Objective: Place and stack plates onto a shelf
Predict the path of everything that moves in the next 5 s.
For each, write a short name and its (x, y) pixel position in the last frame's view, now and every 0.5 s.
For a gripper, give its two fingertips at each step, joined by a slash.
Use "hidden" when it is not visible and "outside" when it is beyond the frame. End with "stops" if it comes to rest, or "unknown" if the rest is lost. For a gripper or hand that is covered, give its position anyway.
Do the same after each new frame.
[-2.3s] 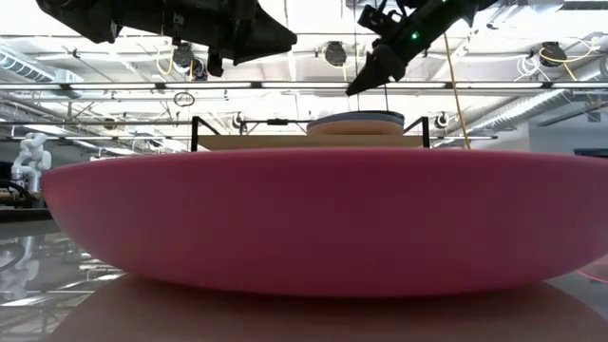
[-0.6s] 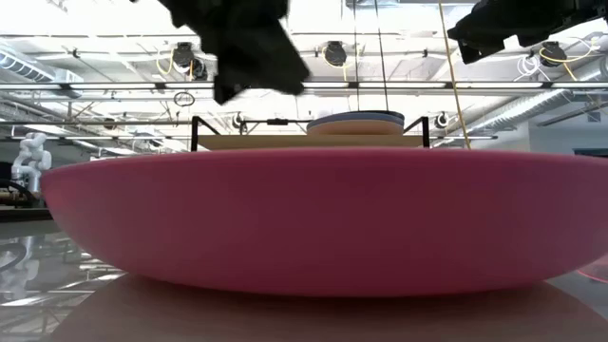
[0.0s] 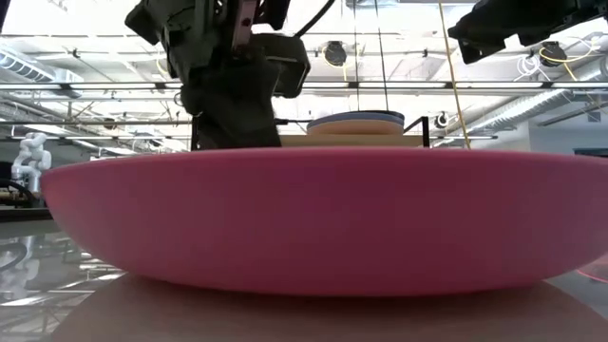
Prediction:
large opaque magenta plate: (338, 220) (338, 219) (345, 185) (370, 93) (371, 75) (364, 85) (360, 101) (356, 114) stops
robot's left gripper: (271, 184)/(275, 172) (258, 235)/(264, 228) (268, 220)/(269, 219) (327, 91)/(327, 90) (323, 51)/(325, 49) (328, 86)/(330, 85) (320, 96)/(325, 93) (312, 56)/(320, 49) (260, 10)/(266, 3) (245, 45)/(249, 33) (240, 57)/(245, 46)
robot's right gripper: (461, 27)/(449, 35) (461, 26)/(449, 35) (461, 26)/(449, 35) (460, 23)/(448, 32) (459, 22)/(447, 30) (459, 21)/(447, 29) (459, 20)/(447, 29) (461, 24)/(448, 33) (476, 66)/(463, 73) (480, 78)/(468, 86) (468, 165)/(468, 166)

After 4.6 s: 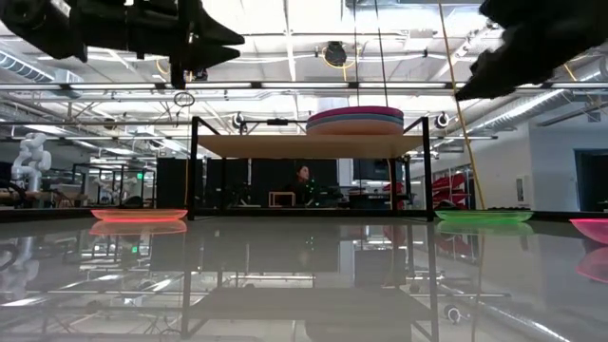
translucent pink plate: (600, 231) (600, 231) (600, 231) (600, 231) (599, 231) (571, 215) (441, 130) (311, 46) (269, 94) (267, 125) (266, 130)
robot's left gripper: (241, 51)/(245, 39) (239, 58)/(244, 47) (240, 60)/(245, 49) (240, 65)/(245, 55) (240, 66)/(245, 54) (240, 64)/(245, 53) (240, 63)/(245, 52) (233, 13)/outside (227, 13)/(233, 3) (229, 19)/(235, 9) (229, 20)/(235, 10)
robot's right gripper: (460, 95)/(454, 99) (485, 185)/(485, 186) (565, 186)/(554, 197) outside/(597, 222) outside/(598, 240) (594, 231)/(593, 231) (385, 98)/(385, 98) (331, 37)/(331, 37) (290, 77)/(290, 77) (287, 116)/(287, 116) (285, 116)/(289, 117)

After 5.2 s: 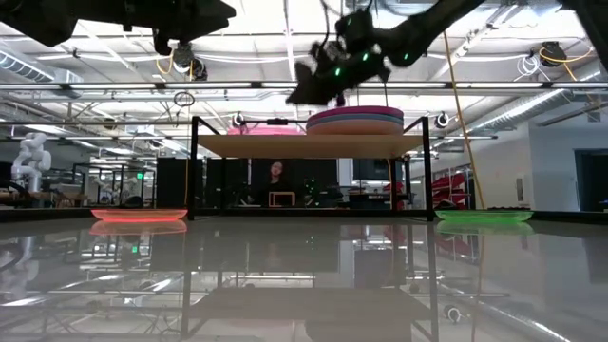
translucent orange plate: (139, 215) (139, 215) (139, 215) (139, 215) (139, 215) (139, 215) (130, 192) (148, 138) (228, 97) (266, 92) (265, 118)
robot's left gripper: (229, 21)/(235, 11) (232, 36)/(238, 28) (213, 112)/(219, 108) (149, 161)/(156, 164) (145, 202)/(149, 210) (139, 218)/(142, 227) (140, 217)/(140, 217) (161, 126)/(161, 126) (257, 58)/(257, 58) (273, 99)/(273, 99) (268, 105)/(269, 107)
robot's right gripper: (286, 100)/(291, 103) (329, 26)/(329, 31) outside/(432, 3) (449, 19)/(442, 27) (449, 14)/(441, 22) (449, 13)/(442, 22) (449, 12)/(442, 22) (449, 10)/(442, 20) stops

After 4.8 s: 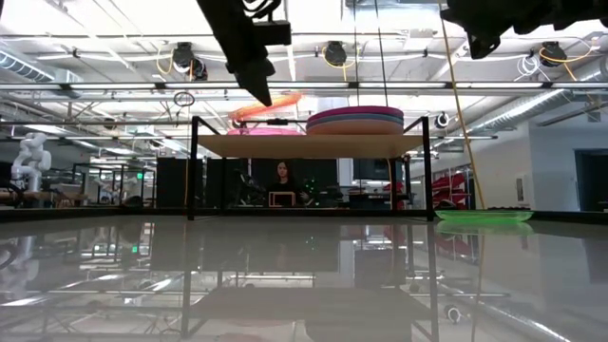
translucent orange plate: (265, 106) (266, 130) stops
translucent green plate: (484, 217) (484, 217) (484, 217) (484, 217) (484, 217) (484, 217) (484, 217) (484, 217) (462, 173) (440, 126) (409, 85)
robot's left gripper: (270, 104)/(270, 104) (267, 102)/(269, 105) (266, 46)/(271, 47) (276, 38)/(282, 37) (266, 44)/(272, 39) (271, 39)/(275, 34) (273, 37)/(278, 31) (273, 40)/(278, 34) stops
robot's right gripper: (451, 2)/(443, 13) (451, 7)/(443, 18) (452, 20)/(444, 28) (456, 49)/(448, 56) (462, 109)/(458, 112) (475, 174)/(477, 173) (474, 209)/(477, 203) (471, 223)/(475, 217) (465, 208)/(465, 208) (438, 124)/(438, 124) (394, 53)/(394, 53)

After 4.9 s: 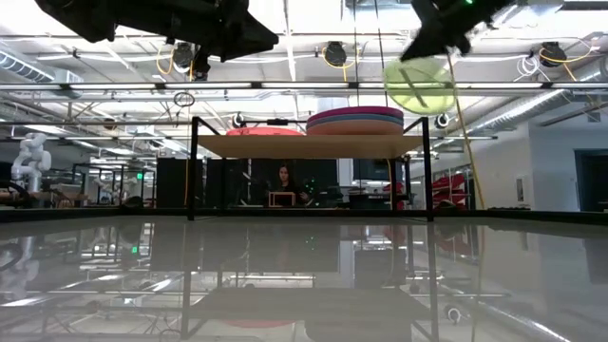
translucent green plate: (420, 85) (342, 84) (284, 97) (267, 119) (265, 125) (266, 131) stops
robot's left gripper: (273, 43)/(278, 38) (263, 43)/(267, 39) (224, 35)/(229, 32) (224, 36)/(229, 33) (223, 34)/(228, 31) (227, 30)/(231, 25) (247, 53)/(250, 48) (218, 75)/(220, 68) (148, 146)/(142, 138) (81, 180)/(69, 172) outside
robot's right gripper: (403, 59)/(403, 59) (325, 52)/(325, 52) (265, 76)/(265, 76) (253, 109)/(253, 109) (270, 58)/(274, 54) outside outside/(444, 7) outside/(448, 3) (461, 5)/(449, 13) (462, 10)/(450, 18) (463, 17)/(451, 23)

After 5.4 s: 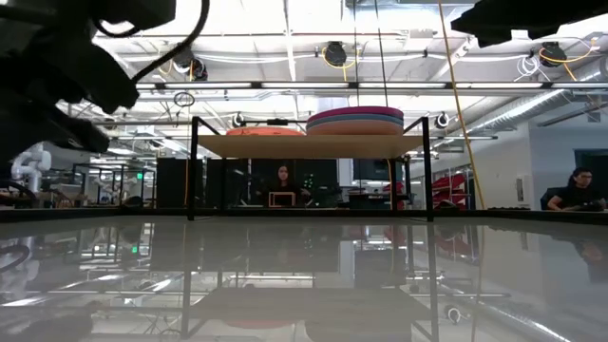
translucent pink plate: hidden (2, 223) (3, 223) (3, 225) (18, 215) (92, 161) (264, 55) (268, 94) (269, 120) (267, 127) (267, 129)
robot's left gripper: outside outside (33, 187)/(10, 180) (12, 208)/outside outside (102, 173)/(101, 173) (242, 34)/(242, 34) (240, 88)/(240, 88) (239, 113)/(242, 112) (234, 90)/(239, 87) (203, 2)/outside
robot's right gripper: (464, 21)/(452, 28) (464, 21)/(452, 28) (464, 20)/(452, 27) (464, 25)/(453, 31) (465, 28)/(453, 34) (465, 28)/(453, 34) (465, 29)/(453, 34) (465, 29)/(453, 35) (466, 34)/(454, 39) (466, 33)/(454, 39) outside/(472, 5)

